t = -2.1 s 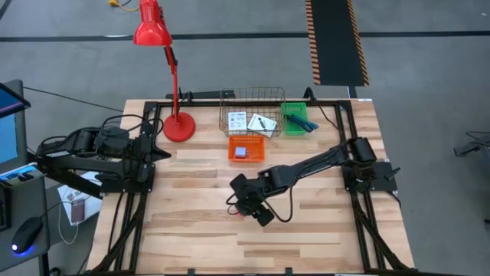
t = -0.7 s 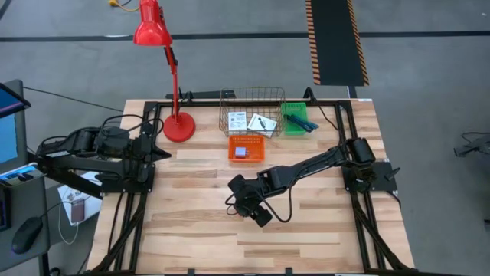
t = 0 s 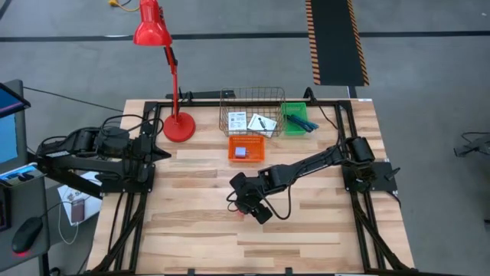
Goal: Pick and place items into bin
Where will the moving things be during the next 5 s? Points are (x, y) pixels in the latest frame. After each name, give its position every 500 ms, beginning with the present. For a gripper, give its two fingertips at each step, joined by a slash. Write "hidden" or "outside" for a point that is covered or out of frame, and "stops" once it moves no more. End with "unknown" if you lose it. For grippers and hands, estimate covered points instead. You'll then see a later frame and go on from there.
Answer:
small pink bottle: (241, 213) (241, 213) hidden hidden hidden hidden hidden hidden hidden hidden (276, 172)
orange plastic basket: (247, 149) (247, 149) (247, 149) (247, 149) (247, 149) (247, 149) (247, 149) (254, 156) (262, 165) (269, 172) (269, 172)
small lavender bottle: (241, 152) (241, 152) (241, 152) (241, 152) (241, 152) hidden hidden hidden hidden (262, 177) (262, 177)
right gripper: (238, 195)/(250, 212) (238, 197)/(250, 214) (239, 202)/(248, 215) (240, 203)/(245, 211) (240, 198)/(246, 206) (237, 156)/(240, 166) (244, 147)/(246, 157) (250, 148)/(253, 167) (259, 154)/(261, 182) (275, 155)/(276, 188) (316, 130)/(314, 152)

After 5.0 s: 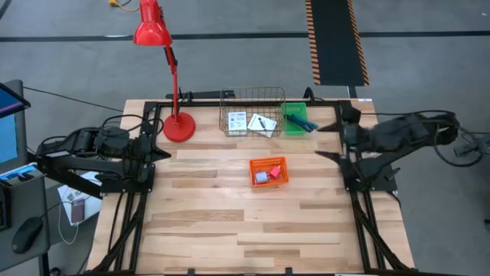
right gripper: (316, 130)/(314, 152) (307, 159)/(312, 180) (307, 166)/(313, 185) (308, 172)/(314, 191) (308, 176)/(315, 194) stops

